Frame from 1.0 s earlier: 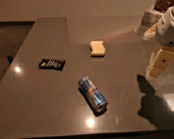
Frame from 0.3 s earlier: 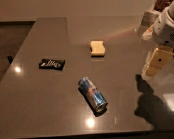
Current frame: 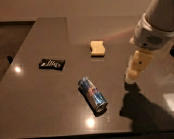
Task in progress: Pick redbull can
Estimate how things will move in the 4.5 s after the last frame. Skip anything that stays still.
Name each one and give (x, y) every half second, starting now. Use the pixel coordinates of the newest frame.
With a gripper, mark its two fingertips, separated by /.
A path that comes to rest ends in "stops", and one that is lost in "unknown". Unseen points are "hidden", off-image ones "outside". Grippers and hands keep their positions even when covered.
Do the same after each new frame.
blue and silver Red Bull can: (93, 94) (93, 94) (93, 94) (93, 94) (93, 94) (93, 94) (93, 94) (96, 85) (99, 75) (101, 71)
robot gripper: (129, 82)/(130, 62) (111, 86)/(119, 66) (93, 91)/(108, 72) (82, 99)/(101, 79) (78, 102)/(99, 83) (78, 104)/(99, 86) (84, 99)/(95, 90) (89, 89)/(97, 83) (92, 79)/(99, 73) (94, 75)/(101, 69)

